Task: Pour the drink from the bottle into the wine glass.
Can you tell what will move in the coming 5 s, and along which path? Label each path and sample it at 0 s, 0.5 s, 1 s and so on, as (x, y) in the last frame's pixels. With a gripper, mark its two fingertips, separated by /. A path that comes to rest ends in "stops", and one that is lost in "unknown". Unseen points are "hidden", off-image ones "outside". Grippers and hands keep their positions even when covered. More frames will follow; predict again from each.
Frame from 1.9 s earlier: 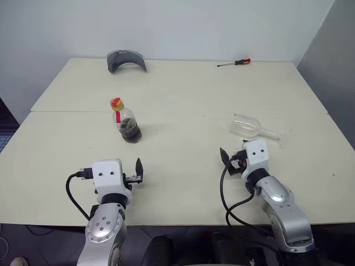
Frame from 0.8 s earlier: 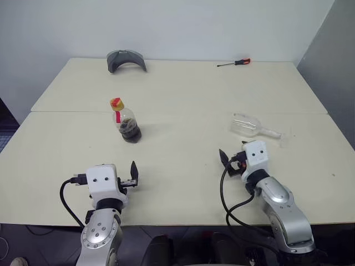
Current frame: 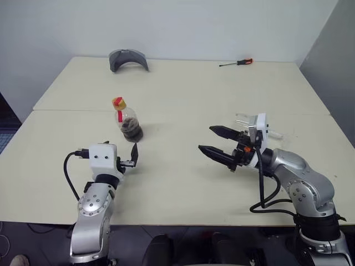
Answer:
plastic bottle with dark drink: (126, 123) (126, 123) (128, 123) (131, 122) (134, 121) (158, 114) (174, 117) (176, 122) (176, 126) (178, 139) (178, 146)
yellow bottle cap with red tape: (119, 103) (119, 103) (120, 103) (123, 103) (126, 102) (153, 93) (171, 94) (173, 99) (174, 103) (175, 113) (174, 118)
left gripper: (108, 141)/(136, 142) (109, 129)/(137, 133) (113, 121)/(139, 126) (118, 116)/(141, 120) (123, 112)/(144, 114) (157, 104)/(171, 109) (179, 108)/(189, 116) (182, 114)/(191, 121) (184, 118)/(192, 126) (188, 131)/(196, 140) (189, 137)/(197, 147)
right gripper: (199, 146)/(209, 127) (200, 144)/(212, 125) (200, 139)/(212, 121) (196, 133)/(210, 114) (192, 127)/(207, 108) (177, 105)/(192, 87) (166, 97)/(181, 78) (163, 101)/(176, 82) (167, 101)/(170, 93) (171, 113)/(169, 103) (173, 119)/(168, 106)

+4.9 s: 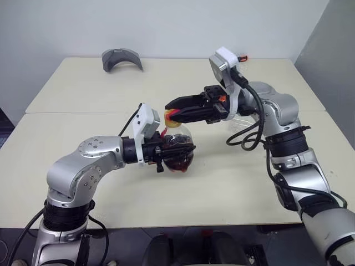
plastic bottle with dark drink: (177, 145) (182, 148) (179, 139) (176, 131) (176, 132) (176, 144) (177, 156) (170, 149) (167, 142) (167, 135) (167, 134)
yellow bottle cap with red tape: (172, 117) (178, 120) (174, 113) (171, 106) (171, 108) (173, 117) (175, 127) (167, 122) (163, 117) (163, 112) (164, 109)
left gripper: (189, 136)/(196, 147) (192, 140)/(201, 150) (187, 130)/(196, 139) (183, 123)/(192, 131) (183, 124)/(192, 133) (187, 137)/(194, 147) (190, 150)/(197, 162) (181, 142)/(188, 152) (177, 135)/(184, 144) (177, 129)/(185, 137) (177, 127)/(185, 136)
right gripper: (169, 117)/(165, 107) (186, 123)/(183, 100) (170, 119)/(174, 98) (156, 116)/(166, 95) (161, 109)/(168, 95) (166, 121)/(165, 107) (170, 132)/(163, 119) (171, 127)/(171, 105) (165, 117)/(171, 94) (153, 105)/(165, 85) (154, 107)/(166, 87)

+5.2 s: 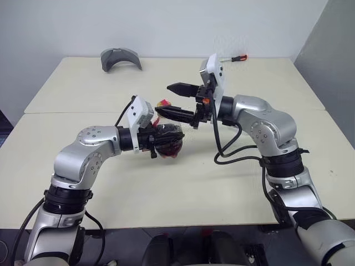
plastic bottle with dark drink: (168, 133) (169, 134) (169, 133) (169, 133) (169, 133) (170, 132) (170, 132) (170, 132) (170, 132) (170, 132) (169, 149)
left gripper: (177, 126)/(185, 135) (177, 127)/(186, 136) (177, 126)/(186, 135) (177, 126)/(186, 135) (178, 126)/(186, 135) (179, 125)/(187, 134) (179, 125)/(187, 134) (179, 125)/(187, 134) (179, 125)/(187, 134) (179, 125)/(187, 134) (180, 142)/(188, 152)
right gripper: (154, 108)/(166, 88) (191, 104)/(202, 88) (164, 111)/(172, 90) (161, 109)/(171, 89) (187, 106)/(197, 88) (177, 115)/(184, 94) (171, 111)/(179, 90) (168, 109)/(175, 91) (165, 109)/(170, 94) (162, 108)/(165, 97) (164, 108)/(163, 95)

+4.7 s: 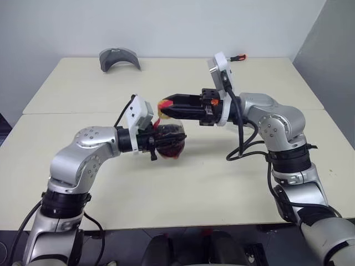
plastic bottle with dark drink: (169, 134) (170, 158) (169, 172) (168, 168) (168, 164) (170, 159) (164, 144) (138, 119) (110, 120) (93, 122) (93, 124)
yellow bottle cap with red tape: (165, 108) (169, 101) (181, 106) (206, 128) (228, 145) (234, 146) (233, 149) (231, 148) hidden hidden hidden
left gripper: (179, 127)/(187, 136) (180, 152)/(189, 162) (180, 164)/(190, 176) (178, 160)/(188, 170) (177, 155)/(187, 164) (178, 151)/(189, 160) (170, 137)/(181, 145) (137, 112)/(152, 118) (103, 112)/(120, 115) (82, 113)/(103, 114) (81, 115)/(108, 117)
right gripper: (160, 110)/(163, 99) (166, 106)/(163, 92) (178, 111)/(175, 97) (202, 129)/(205, 121) (223, 143)/(231, 140) (228, 144)/(242, 141) (218, 146)/(238, 137) (197, 144)/(210, 124) (172, 135)/(186, 114) (157, 129)/(172, 108) (158, 128)/(173, 107)

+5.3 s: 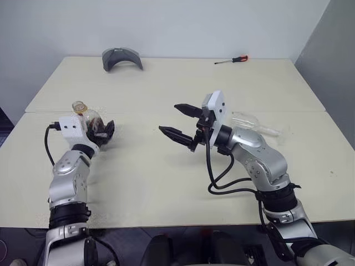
plastic bottle with dark drink: (93, 124) (93, 124) (93, 124) (93, 124) (93, 124) (93, 124) (93, 124) (85, 127) (93, 124) (93, 124) (96, 126)
clear wine glass: (257, 127) (257, 127) (257, 127) (257, 127) (257, 127) (257, 127) (257, 127) (227, 114) (172, 89) (177, 105) (179, 112)
left gripper: (82, 117)/(113, 120) (76, 138)/(105, 137) (139, 154)/(161, 167) (174, 159)/(187, 184) (182, 152)/(193, 177) (183, 151)/(194, 175) (184, 150)/(195, 175) (177, 151)/(191, 172) (152, 159)/(173, 172) (130, 159)/(156, 165) (129, 157)/(155, 164)
right gripper: (159, 127)/(174, 106) (163, 131)/(178, 111) (198, 152)/(212, 132) (230, 149)/(243, 128) (247, 142)/(260, 121) (253, 141)/(265, 115) (258, 133)/(262, 125) (230, 121)/(235, 115) (171, 104)/(178, 101) (175, 116)/(181, 114) (177, 124)/(184, 121)

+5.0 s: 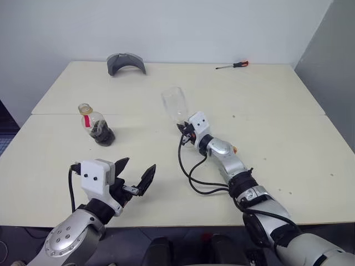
left gripper: (129, 157)/(155, 164) (128, 156)/(154, 162) (126, 154)/(153, 159) (125, 149)/(153, 154) (125, 145)/(153, 151) (120, 148)/(148, 152) (122, 144)/(150, 149) (114, 148)/(143, 150) (86, 161)/(117, 157) (76, 159)/(107, 155) (76, 147)/(107, 145)
right gripper: (177, 124)/(184, 121) (179, 120)/(186, 118) (176, 117)/(182, 115) (176, 122)/(184, 119) (177, 121)/(184, 119) (170, 122)/(177, 120) (164, 132)/(182, 122) (185, 142)/(201, 130) (203, 160)/(214, 140) (200, 169)/(208, 142) (197, 164)/(206, 137)

